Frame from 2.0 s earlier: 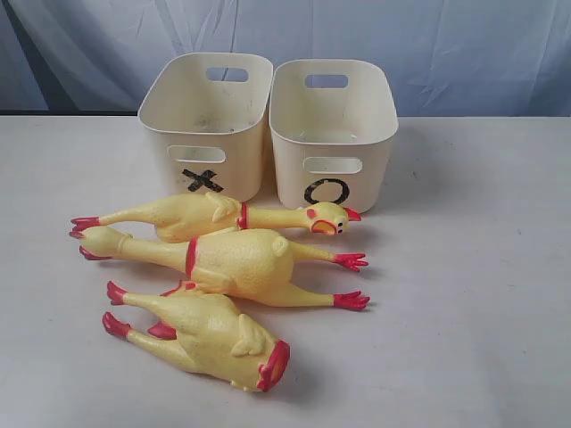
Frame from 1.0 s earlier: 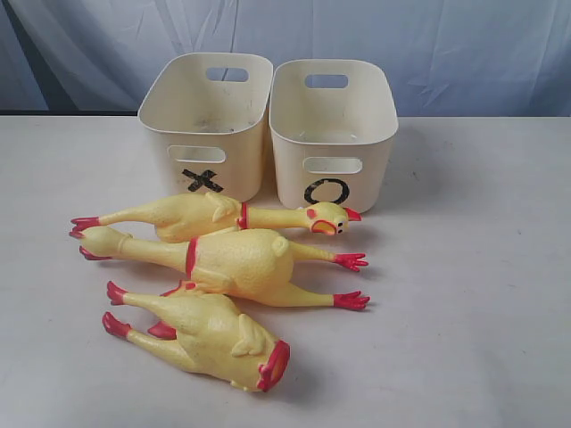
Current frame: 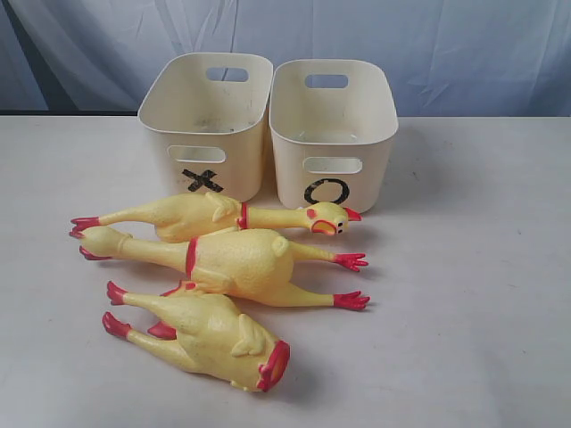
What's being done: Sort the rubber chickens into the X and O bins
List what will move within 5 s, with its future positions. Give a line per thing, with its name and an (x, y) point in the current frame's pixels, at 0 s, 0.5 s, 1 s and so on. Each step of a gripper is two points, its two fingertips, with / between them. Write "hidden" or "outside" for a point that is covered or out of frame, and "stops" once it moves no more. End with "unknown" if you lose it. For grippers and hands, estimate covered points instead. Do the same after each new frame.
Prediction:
robot's left gripper: outside outside outside outside (49, 221)/(60, 230) (112, 285)/(114, 301) (133, 260)/(138, 306) (146, 272)/(147, 331) (155, 286)/(153, 343) (162, 292)/(159, 348) (162, 304)/(159, 341)

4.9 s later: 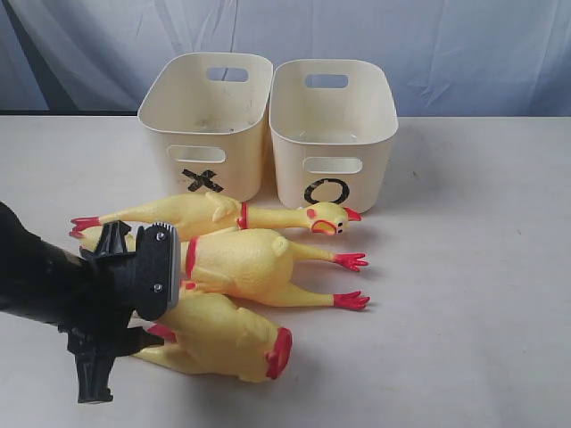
headless rubber chicken body: (211, 336) (216, 338) (217, 358) (220, 309) (184, 61) (199, 5) (210, 14) (210, 44) (218, 86) (225, 121) (227, 125)
robot's left gripper: (162, 300)/(159, 345) (161, 314)/(160, 330) (159, 337)/(157, 352) (151, 325)/(151, 341) (127, 28)/(140, 38) (157, 12)/(167, 18) (185, 26)/(194, 30) (182, 66)/(190, 69) (185, 96)/(193, 99) (174, 88)/(197, 97) (167, 51)/(192, 61)

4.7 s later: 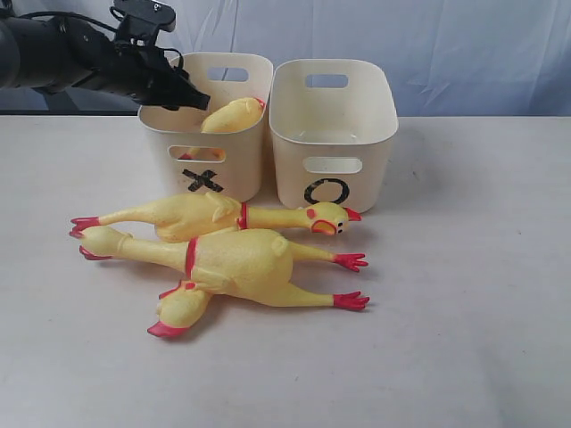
robot's left gripper: (174, 85)/(197, 94) (164, 26)/(187, 35) (173, 62)/(174, 62) (160, 129)/(160, 129) (100, 165)/(100, 165) (53, 159)/(53, 159) (58, 139)/(58, 139) (52, 167)/(53, 167) (46, 238)/(46, 238) outside outside
robot's right gripper: outside outside outside outside outside outside outside outside (546, 206)/(546, 205) (403, 221)/(404, 221) (244, 217)/(245, 217)

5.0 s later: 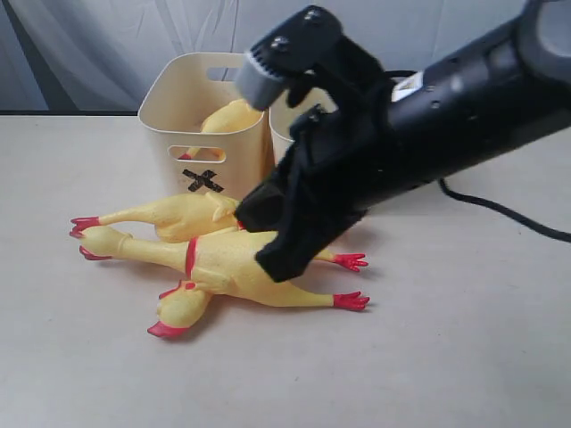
whole rubber chicken: (229, 265) (229, 265) (229, 265) (229, 265) (229, 265) (229, 265) (229, 265) (230, 265) (230, 266) (230, 259) (230, 248)
robot's right gripper: (244, 217)/(245, 217) (166, 239)/(166, 238) (168, 241)/(172, 233) (152, 234)/(178, 183) (137, 230)/(161, 181) (124, 275)/(138, 223) (135, 286)/(145, 235) (135, 281)/(143, 230) (147, 280)/(153, 241) (150, 271)/(153, 251) (136, 248)/(144, 228)

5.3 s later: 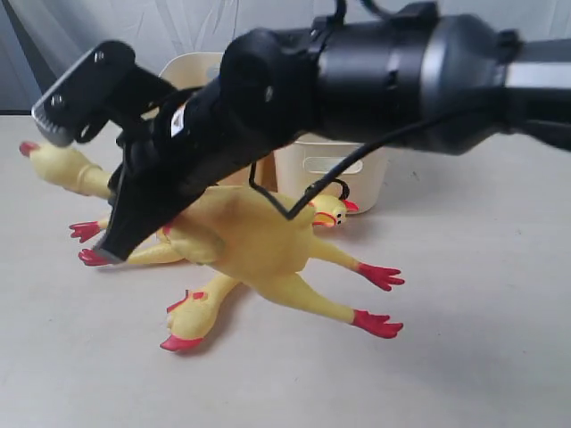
whole rubber chicken: (228, 232) (257, 165) (339, 105) (368, 80) (394, 69) (404, 11) (382, 11) (361, 16) (340, 43) (331, 72) (328, 91)
robot's right gripper: (114, 201)/(128, 181) (99, 74)/(126, 60) outside outside outside outside outside outside outside outside (330, 17)/(341, 21)

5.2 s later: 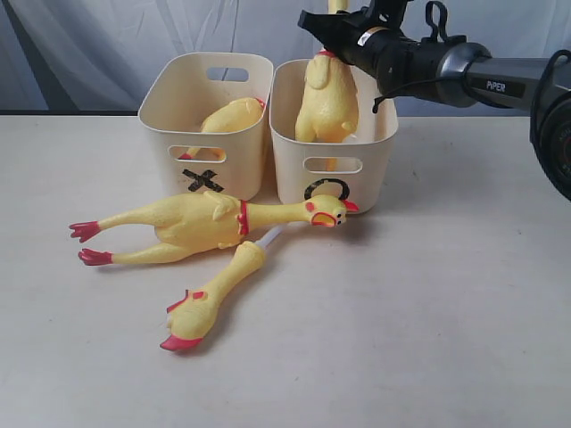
whole rubber chicken: (327, 96) (328, 99) (323, 106) stops
robot's left gripper: outside outside outside outside outside outside (43, 224)/(54, 231) (101, 254)/(140, 264) (75, 238)/(114, 261) (137, 253)/(170, 279) (174, 279)/(204, 305)
robot's right gripper: (328, 24)/(340, 28) (327, 30)/(339, 34) (323, 29)/(342, 36) (325, 1)/(345, 8) outside outside (441, 28)/(441, 28) (491, 39)/(491, 39) outside outside outside

